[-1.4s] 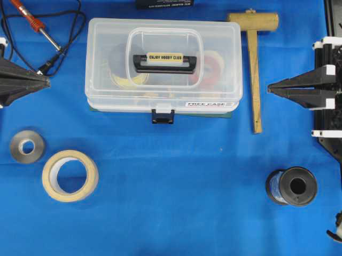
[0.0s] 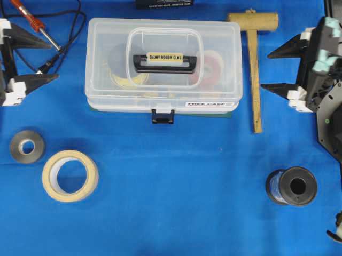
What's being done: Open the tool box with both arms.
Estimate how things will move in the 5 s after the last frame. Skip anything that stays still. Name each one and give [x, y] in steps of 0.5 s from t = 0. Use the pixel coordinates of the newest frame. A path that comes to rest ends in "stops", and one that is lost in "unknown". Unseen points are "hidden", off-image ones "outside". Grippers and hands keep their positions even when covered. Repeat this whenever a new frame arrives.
clear plastic tool box lid: [164, 62] [164, 62] [164, 62] [164, 62] [166, 59] [165, 53] [165, 49] [165, 39] [166, 25] [166, 14] [166, 13]
robot's left gripper: [44, 60] [61, 58] [76, 59] [76, 62] [77, 58] [71, 45] [71, 37] [70, 22] [67, 3] outside outside
robot's right gripper: [277, 69] [261, 69] [249, 66] [249, 65] [254, 57] [257, 53] [256, 50] [262, 32] [265, 11] outside outside

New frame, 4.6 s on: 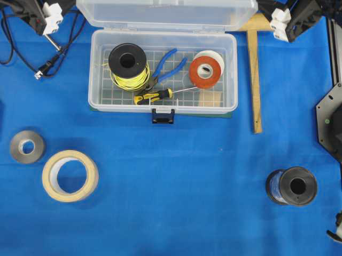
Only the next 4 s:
robot's left gripper: outside outside outside outside outside [70, 54] [52, 80] [33, 89] [32, 95]
robot's right gripper: outside outside outside outside outside [249, 59] [257, 86] [287, 95] [282, 100]

